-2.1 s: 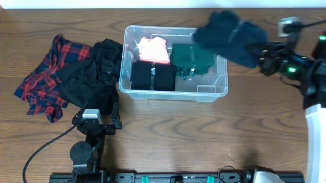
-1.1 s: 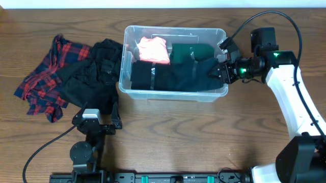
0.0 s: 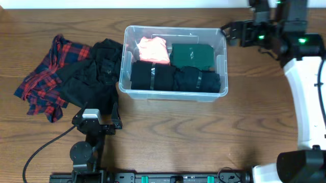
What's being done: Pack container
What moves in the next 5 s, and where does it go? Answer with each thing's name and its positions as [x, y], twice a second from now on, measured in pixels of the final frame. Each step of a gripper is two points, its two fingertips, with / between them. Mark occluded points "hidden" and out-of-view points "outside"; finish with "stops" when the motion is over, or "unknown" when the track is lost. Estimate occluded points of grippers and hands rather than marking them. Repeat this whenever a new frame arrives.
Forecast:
large black garment: [93, 77] [93, 77] [93, 77] [93, 77] [93, 77] [93, 77] [93, 77] [93, 77] [94, 76] [94, 72] [85, 63]
robot's left gripper: [88, 102]/[115, 103] [88, 102]/[115, 103] [87, 105]/[112, 102] [76, 94]/[104, 88] [84, 89]/[106, 77] [89, 110]/[96, 89] [93, 122]/[98, 101] [88, 111]/[93, 92] [91, 97]/[91, 97] [92, 90]/[92, 90] [77, 73]/[77, 72]
robot's right gripper: [223, 29]/[248, 27] [293, 26]/[316, 41] [304, 36]/[323, 56] stops

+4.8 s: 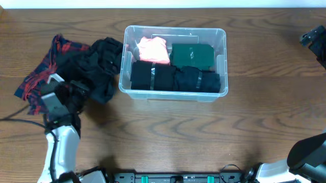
large black garment: [93, 69] [77, 56] [69, 45] [93, 40] [126, 43] [165, 53] [184, 51] [190, 46] [193, 49] [190, 58] [184, 62]
robot's left gripper: [84, 81]/[84, 81] [70, 64]/[71, 63] [55, 41]/[55, 41] [69, 28]/[69, 28] [110, 41]/[110, 41] [157, 45]/[157, 45] [174, 37]/[174, 37] [182, 30]/[182, 30] [192, 42]/[192, 42] [181, 50]/[181, 49] [164, 61]/[174, 58]

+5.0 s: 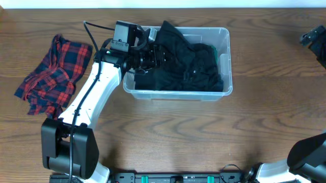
large black garment: [184, 62] [181, 63] [179, 64] [180, 65] [180, 66] stops
robot's left gripper: [164, 61]/[174, 58] [139, 59]/[152, 58] [145, 47]/[156, 48] [167, 49]/[169, 50] [169, 60]/[170, 60] [163, 59]/[165, 59] [155, 54]/[156, 54] [153, 69]/[154, 70] [153, 67]/[154, 67] [125, 54]/[144, 55] [81, 63]/[99, 60]

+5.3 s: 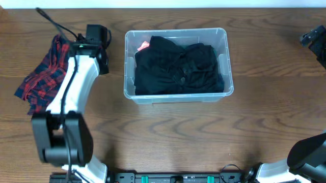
red and navy plaid shirt: [54, 77] [54, 77] [54, 77] [54, 77] [53, 77] [52, 77] [49, 77] [44, 79] [64, 69] [94, 49] [121, 32]
robot's left gripper: [77, 69]/[95, 67] [74, 69]/[92, 72] [58, 74]/[76, 76] [62, 74]/[80, 79] [66, 73]/[83, 79] [62, 69]/[76, 74] [61, 72]/[70, 75] [61, 75]/[62, 76] [67, 60]/[67, 60] [73, 46]/[73, 46] [112, 36]/[113, 36]

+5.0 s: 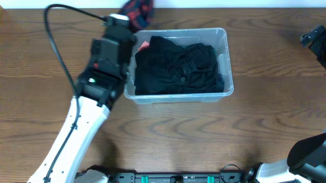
red and navy plaid shirt: [121, 32] [142, 39] [162, 46] [173, 51] [170, 50] [168, 51] [172, 58] [176, 65] stops
robot's left gripper: [112, 36]/[113, 36] [153, 39]/[153, 39] [166, 47]/[166, 48] [163, 32]/[164, 33] [163, 30]/[164, 31] [169, 37]/[169, 37] [178, 53]/[179, 54] [188, 68]/[200, 78] [192, 67]/[205, 72] [180, 50]/[180, 50] [178, 66]/[178, 66]

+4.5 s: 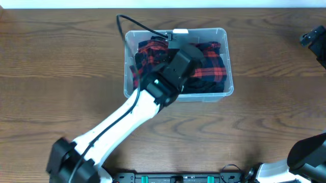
robot's left gripper: [180, 50]/[180, 50] [178, 66]/[178, 66] [177, 66]/[178, 66] [164, 58]/[165, 58] [162, 66]/[163, 66] [162, 65]/[163, 65] [144, 58]/[171, 59] [116, 75]/[147, 77] [86, 76]/[119, 72] [83, 78]/[114, 79] [88, 93]/[117, 95]

